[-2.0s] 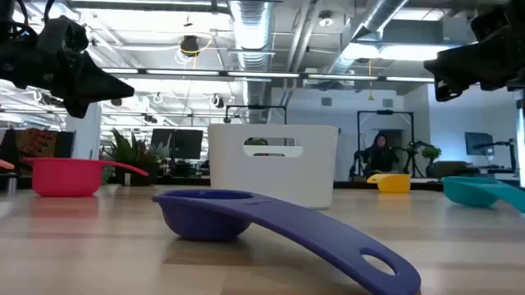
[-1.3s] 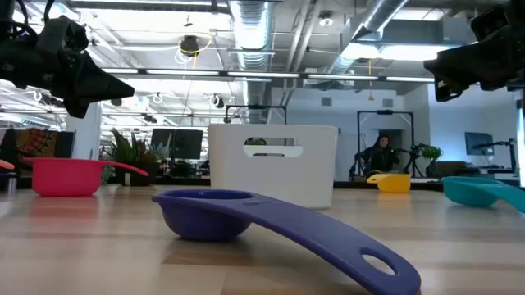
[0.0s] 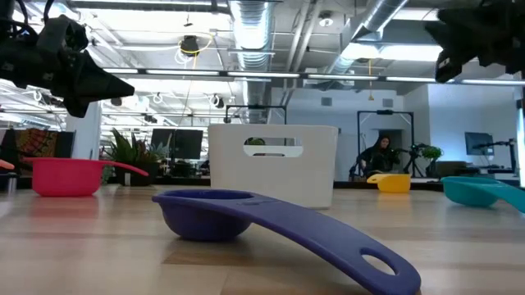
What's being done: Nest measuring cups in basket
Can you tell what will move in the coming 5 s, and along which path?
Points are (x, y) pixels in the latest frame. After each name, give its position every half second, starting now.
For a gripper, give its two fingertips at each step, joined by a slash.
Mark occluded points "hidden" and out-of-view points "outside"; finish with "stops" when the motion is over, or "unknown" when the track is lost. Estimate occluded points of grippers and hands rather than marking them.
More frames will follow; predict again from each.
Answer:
robot's left gripper: (133, 89)/(133, 89) (134, 88)/(134, 88) (136, 82)/(137, 80) (148, 69)/(149, 67) (153, 88)/(154, 85) (148, 84)/(147, 76) (133, 98)/(134, 94) (125, 108)/(127, 104) (124, 109)/(127, 105) (124, 109)/(127, 105) (108, 123)/(114, 120)
robot's right gripper: (437, 15)/(424, 28) (401, 64)/(402, 72) (371, 60)/(374, 72) (327, 54)/(333, 63) (319, 24)/(323, 35) (276, 51)/(282, 62) (191, 73)/(203, 83) (138, 109)/(151, 117) (111, 163)/(126, 159) (121, 169)/(132, 156) (121, 169)/(130, 154)

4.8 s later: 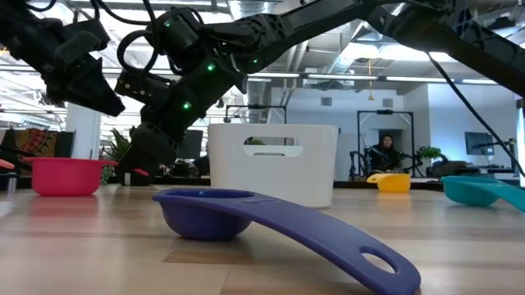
red measuring cup: (71, 175) (71, 175) (69, 175) (67, 175) (64, 174) (66, 173) (74, 160) (59, 134) (40, 106) (23, 80) (10, 63)
robot's left gripper: (122, 111)/(125, 107) (85, 152)/(93, 149) (85, 161)/(94, 156) (88, 164)/(96, 159) (94, 163)/(102, 157) (94, 163)/(102, 158) (106, 146)/(112, 140) (121, 104)/(126, 98) (125, 104)/(131, 99) (126, 107)/(132, 103) (127, 111)/(132, 106)
robot's right gripper: (117, 169)/(127, 154) (117, 165)/(129, 150) (120, 173)/(130, 156) (121, 172)/(130, 155) (119, 189)/(129, 169) (122, 180)/(131, 165) (129, 168)/(130, 167) (126, 144)/(127, 142) (110, 119)/(111, 117) (78, 96)/(78, 95) outside

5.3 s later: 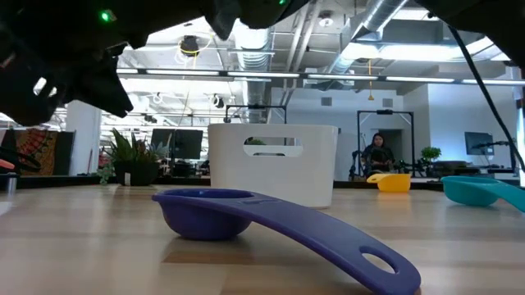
red measuring cup: (6, 61) (7, 81) (3, 82) (7, 114) (10, 145) (11, 158) (11, 157) (11, 157) (11, 152) (15, 152) (16, 152)
coral measuring cup: (4, 165) (4, 165) (4, 165) (5, 163) (5, 161) (6, 161) (6, 161) (6, 161) (11, 157) stops
robot's left gripper: (129, 113)/(134, 108) (136, 108)/(140, 103) (135, 108)/(140, 103) (135, 108)/(139, 103) (118, 111)/(120, 102) (46, 108)/(43, 94) outside outside (7, 153)/(7, 153) outside outside
robot's right gripper: outside (18, 93)/(20, 90) (3, 87)/(5, 83) outside/(6, 76) (82, 95)/(93, 72) (108, 85)/(124, 81) (111, 87)/(116, 86) (47, 26)/(48, 27) (158, 59)/(158, 60) (138, 53)/(138, 53) (74, 18)/(74, 18)

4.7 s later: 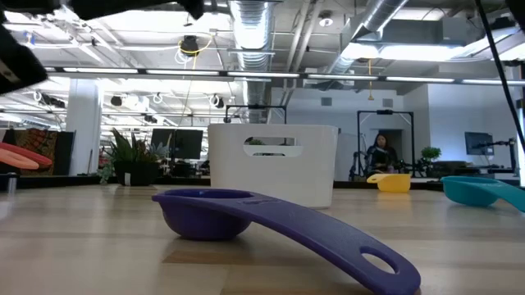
robot's right gripper: (80, 14)/(81, 15) (24, 27)/(24, 28) (63, 102)/(64, 102) (62, 103)/(62, 103) outside outside outside (127, 67)/(127, 67) (75, 111)/(75, 111) (93, 140)/(93, 140) (92, 160)/(92, 160)

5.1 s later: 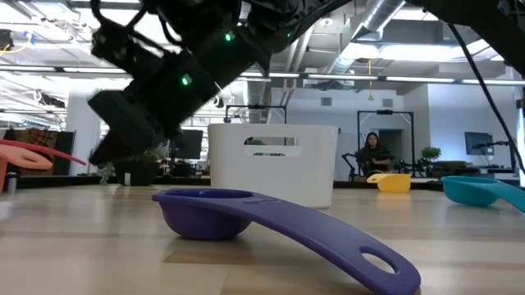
robot's right gripper: (92, 158)/(92, 158) (95, 150)/(95, 149) (72, 151)/(72, 151) (65, 123)/(65, 123) (86, 137)/(86, 137) (109, 128)/(109, 128) (111, 126)/(111, 126) (96, 156)/(96, 156) (87, 152)/(87, 152) (74, 150)/(74, 150) (44, 145)/(44, 145)

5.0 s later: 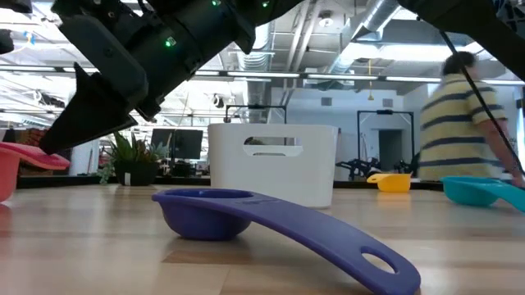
robot's left gripper: outside outside (17, 70)/(17, 70) (17, 47)/(17, 47) (87, 59)/(87, 59) (115, 35)/(115, 35) (133, 83)/(133, 83) (138, 81)/(137, 74) (155, 61)/(155, 49) (155, 60)/(154, 47) (129, 75)/(128, 66)
robot's right gripper: (44, 145)/(44, 145) (101, 79)/(102, 80) (181, 101)/(181, 102) outside (289, 74)/(290, 75) (373, 123)/(382, 125) (408, 133)/(422, 139) (523, 136)/(520, 144) outside outside outside

